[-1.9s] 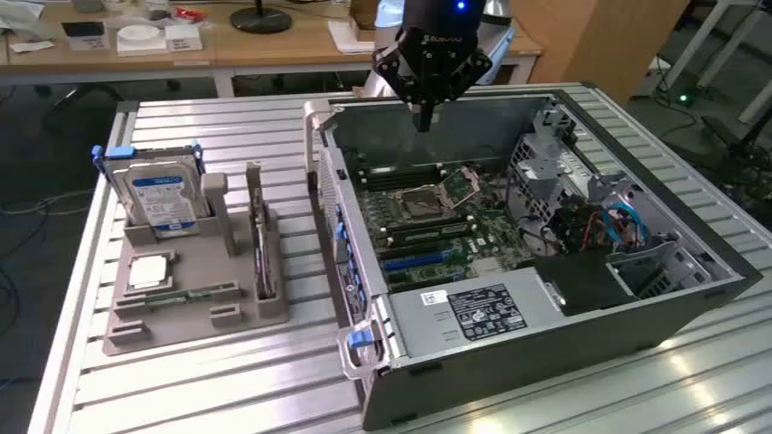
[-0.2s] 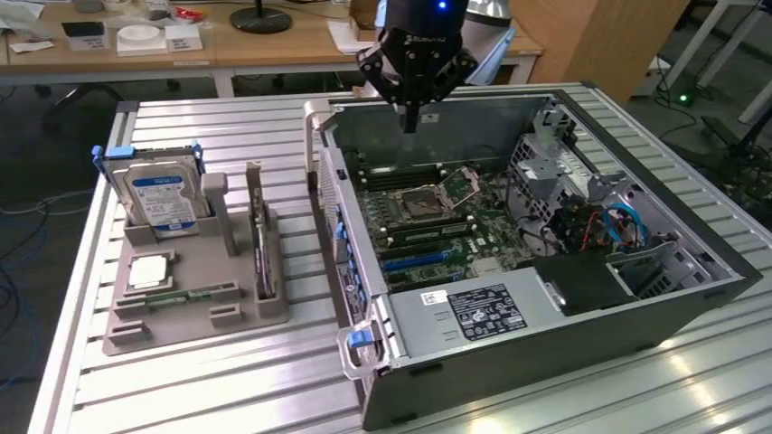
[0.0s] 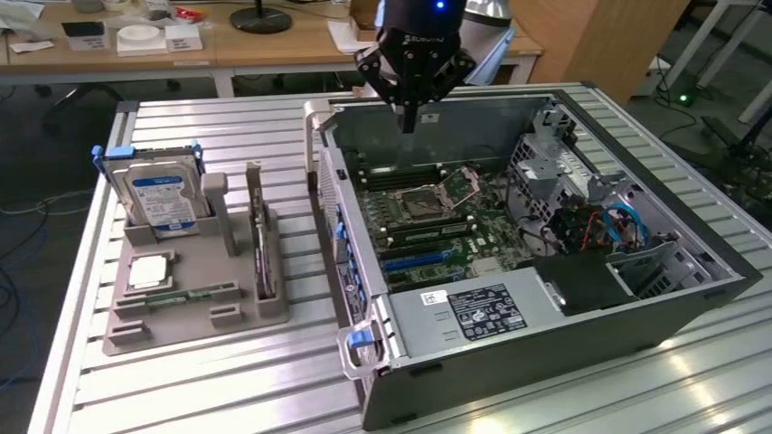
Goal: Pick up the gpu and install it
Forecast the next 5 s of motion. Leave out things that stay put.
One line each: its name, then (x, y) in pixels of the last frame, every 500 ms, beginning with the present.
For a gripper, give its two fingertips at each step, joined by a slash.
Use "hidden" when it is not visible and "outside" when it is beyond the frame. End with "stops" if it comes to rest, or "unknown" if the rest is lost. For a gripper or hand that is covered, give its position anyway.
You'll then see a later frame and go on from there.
gripper: (405, 130)/(404, 130) (401, 130)/(400, 130) (397, 130)/(397, 130) (393, 131)/(393, 131) (390, 131)/(390, 131) (387, 131)/(387, 131) (385, 131)/(384, 131) (382, 132)/(382, 132) (380, 132)/(379, 132) stops

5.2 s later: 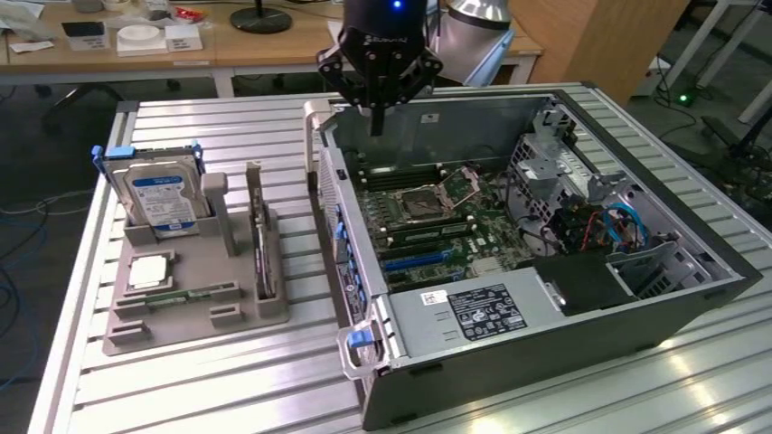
gripper: (374, 132)/(373, 132) (372, 132)/(371, 132) (369, 133)/(368, 133) (366, 133)/(366, 133) (364, 133)/(363, 133) (361, 133)/(361, 133) (358, 133)/(358, 134) (356, 134)/(356, 134) (354, 134)/(353, 134) stops

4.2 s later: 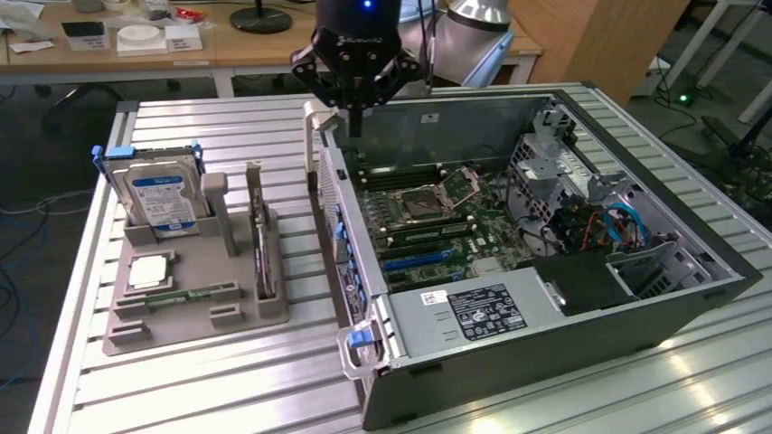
gripper: (353, 134)/(352, 134) (350, 134)/(350, 134) (347, 134)/(347, 134) (345, 135)/(344, 135) (342, 135)/(341, 135) (339, 135)/(339, 135) (336, 136)/(336, 136) (334, 136)/(333, 136) (331, 136)/(330, 136) stops

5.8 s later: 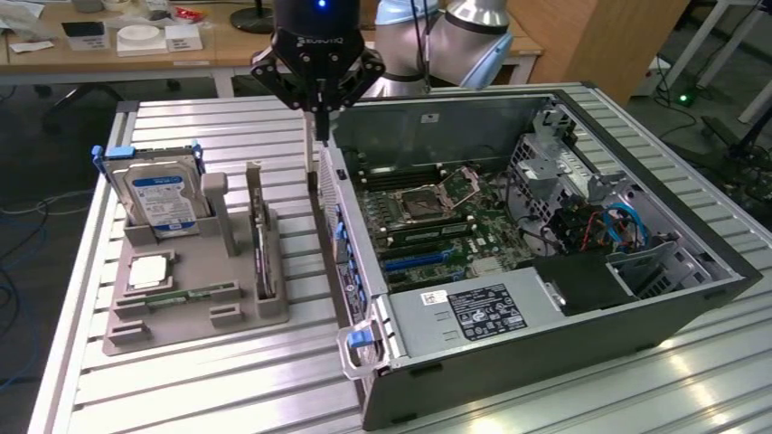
gripper: (321, 137)/(321, 137) (318, 137)/(318, 137) (316, 137)/(315, 137) (313, 138)/(312, 138) (310, 138)/(309, 138) (307, 138)/(306, 138) (303, 139)/(303, 139) (300, 139)/(299, 139) (296, 139)/(295, 139) (293, 140)/(292, 140) (289, 140)/(288, 140)

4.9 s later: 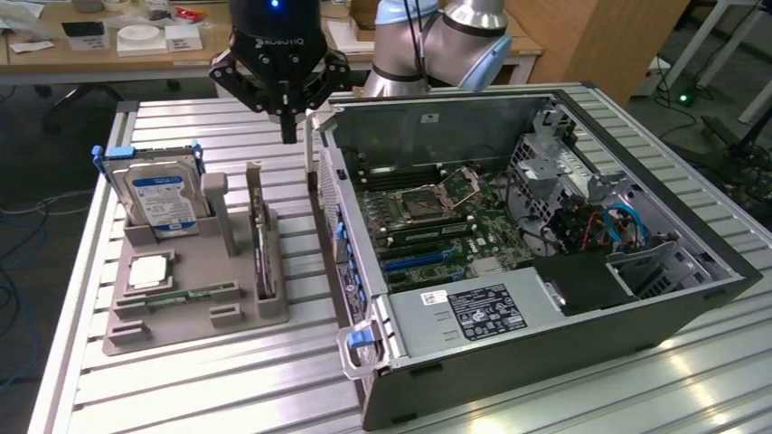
gripper: (289, 140)/(289, 140) (286, 140)/(285, 140) (282, 141)/(281, 141) (278, 141)/(278, 141) (274, 141)/(274, 142) (271, 142)/(270, 142) (267, 142)/(266, 142) (263, 143)/(262, 143) (258, 143)/(257, 143) (253, 144)/(253, 144) (249, 144)/(248, 144)

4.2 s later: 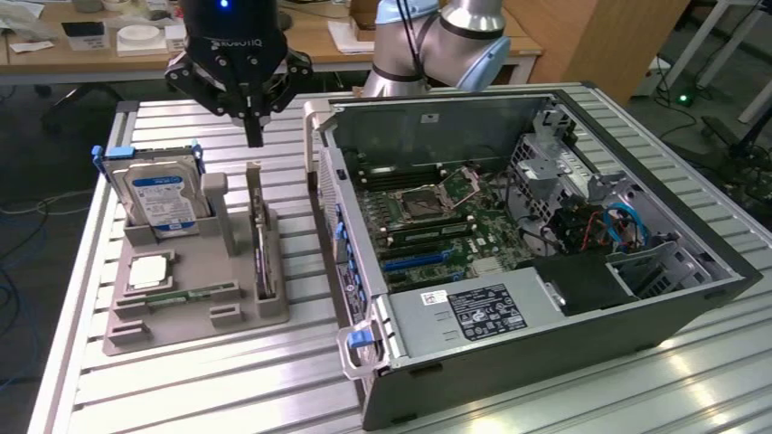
gripper: (256, 143)/(256, 143) (251, 144)/(251, 144) (247, 144)/(247, 144) (244, 144)/(243, 144) (244, 144)/(243, 145) (244, 144)/(243, 145) (243, 144)/(243, 144) (253, 144)/(234, 145) (261, 143)/(225, 145) (266, 141)/(218, 145) (266, 144)/(218, 149)

